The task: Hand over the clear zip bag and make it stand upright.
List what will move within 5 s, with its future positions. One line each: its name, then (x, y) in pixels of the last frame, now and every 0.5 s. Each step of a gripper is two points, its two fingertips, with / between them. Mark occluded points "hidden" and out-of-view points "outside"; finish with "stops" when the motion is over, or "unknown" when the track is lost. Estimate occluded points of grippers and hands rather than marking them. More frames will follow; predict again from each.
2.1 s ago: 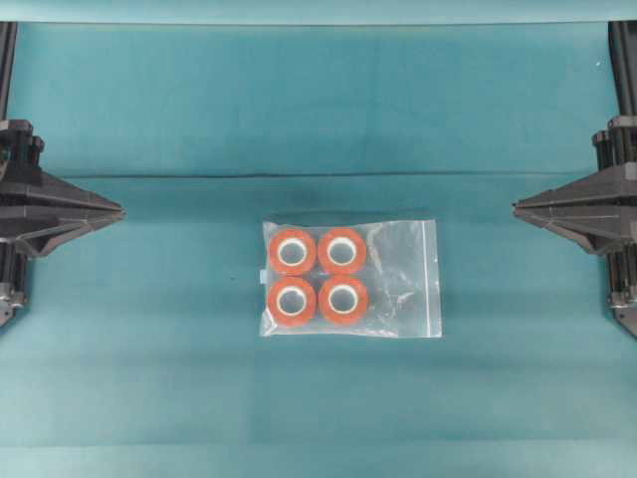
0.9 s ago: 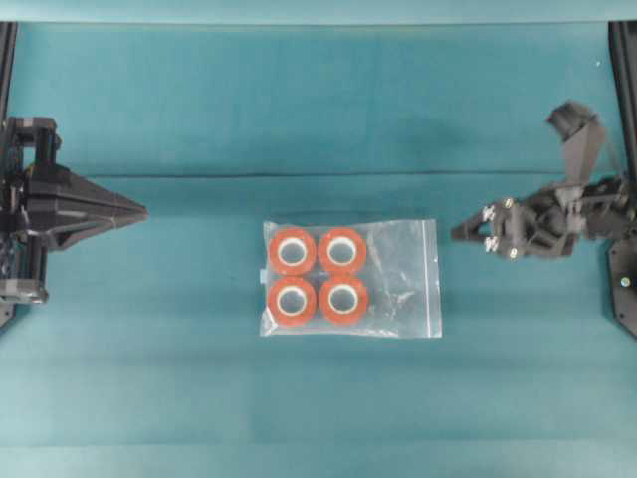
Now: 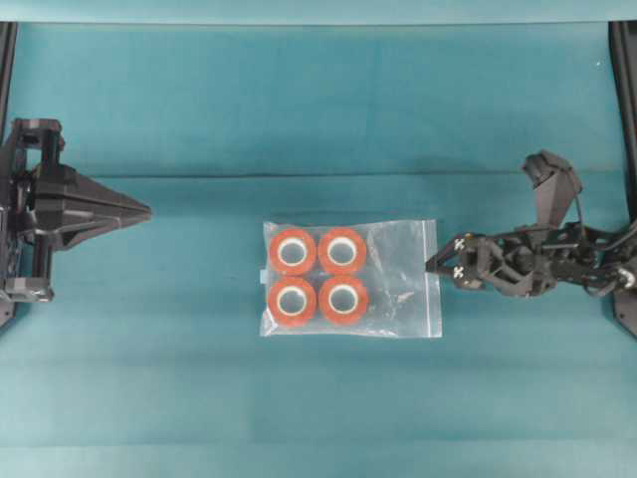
clear zip bag with orange tape rolls: (350, 279) (350, 279) (349, 279) (348, 279) (344, 278) (340, 275) (334, 266) (338, 257) (339, 250) (339, 242) (347, 245)
robot's left gripper: (150, 210)/(150, 210) (151, 203)/(151, 203) (151, 200)/(151, 200) (152, 200)/(152, 200) (151, 201)/(151, 201) (148, 198)/(148, 198) (148, 198)/(148, 198) (137, 187)/(137, 187) (145, 185)/(145, 185) (155, 190)/(154, 210) (157, 182)/(155, 250)
robot's right gripper: (421, 263)/(457, 271) (405, 265)/(443, 274) (386, 267)/(423, 276) (393, 269)/(418, 275) (404, 268)/(408, 269) (387, 262)/(391, 262) (376, 240)/(380, 239) (344, 217)/(347, 215) (333, 218)/(337, 214) (331, 220)/(334, 215) (340, 225)/(341, 219)

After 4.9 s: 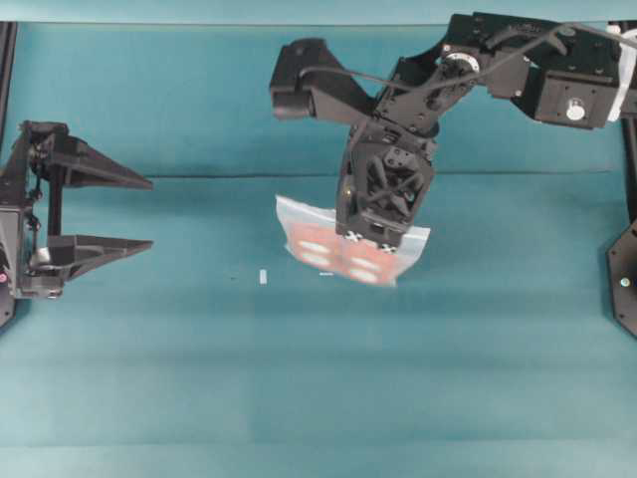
clear zip bag with orange tape rolls: (348, 244) (342, 248) (336, 253) (336, 252) (335, 251) (335, 251) (335, 250) (335, 250) (336, 252) stops
robot's left gripper: (157, 180)/(155, 250) (156, 180)/(154, 249) (156, 182)/(154, 250) (187, 199)/(187, 263) (240, 213)/(243, 276) (284, 219)/(289, 279) (310, 225)/(316, 283) (324, 224)/(330, 279) (326, 250)/(328, 270) (325, 254)/(327, 270) (324, 256)/(326, 272)
robot's right gripper: (339, 226)/(340, 220) (341, 218)/(340, 212) (331, 239)/(330, 232) (330, 234)/(329, 227) (329, 234)/(328, 227) (329, 234)/(328, 227) (327, 233)/(326, 226) (327, 234)/(327, 227) (330, 236)/(329, 229) (330, 240)/(330, 233) (329, 270)/(328, 209)

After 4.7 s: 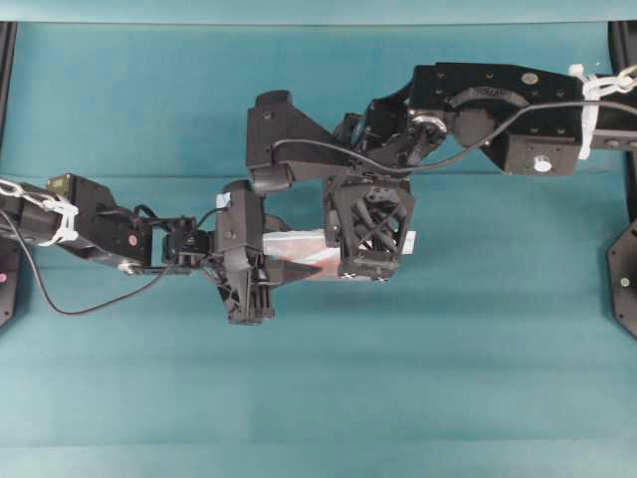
robot's right gripper: (329, 243)/(329, 232) (329, 274)/(329, 207) (353, 275)/(353, 206) (392, 285)/(388, 212) (412, 281)/(407, 205) (440, 278)/(436, 203) (450, 271)/(446, 196) (464, 254)/(462, 180) stops

